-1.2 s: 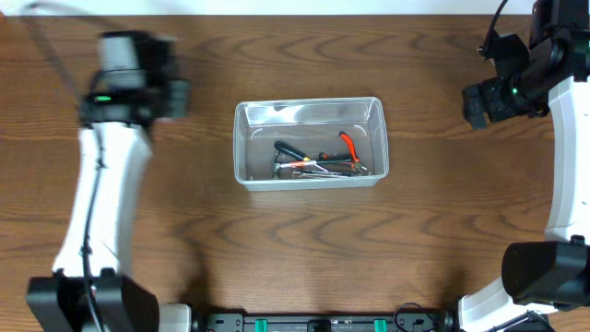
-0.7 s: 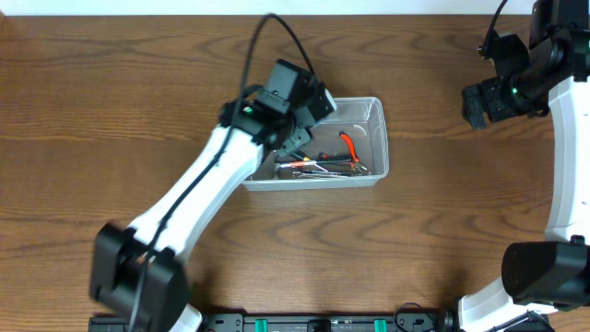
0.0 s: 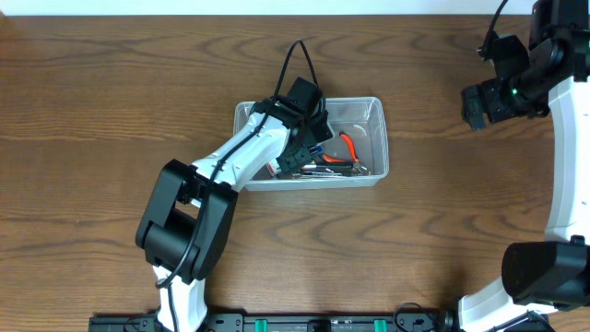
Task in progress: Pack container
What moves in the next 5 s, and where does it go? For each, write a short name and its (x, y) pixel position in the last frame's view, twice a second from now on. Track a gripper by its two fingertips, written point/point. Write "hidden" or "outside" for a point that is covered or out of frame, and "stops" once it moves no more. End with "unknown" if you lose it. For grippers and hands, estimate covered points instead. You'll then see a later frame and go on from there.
blue precision screwdriver set case: (292, 151) (281, 134) (277, 128) stops
robot's left gripper: (285, 141)/(295, 163) (263, 82)/(286, 123) (178, 68)/(228, 92) (130, 137)/(183, 131) (164, 178)/(220, 188) (154, 197)/(210, 210) stops
robot's right gripper: (464, 116)/(515, 102) (464, 116)/(515, 102) (454, 75)/(504, 60) (445, 100)/(493, 93) (472, 161)/(536, 157) (460, 218)/(517, 220) (459, 225)/(516, 227) (455, 220)/(516, 216) (427, 184)/(482, 177) (424, 187)/(475, 182) (424, 187)/(475, 183)

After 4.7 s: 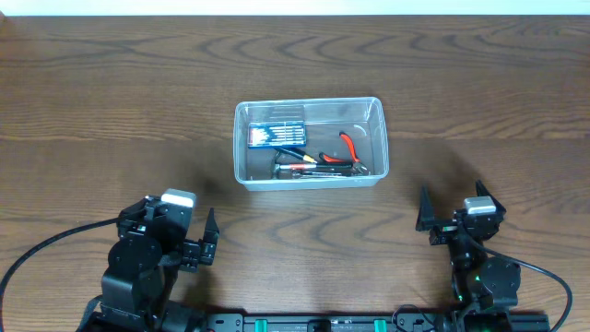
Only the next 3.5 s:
robot's left gripper: (154, 197)/(210, 210) (154, 197)/(210, 210) (152, 202)/(208, 215) (145, 197)/(202, 200) (160, 185)/(211, 186) (166, 185)/(216, 189) stops

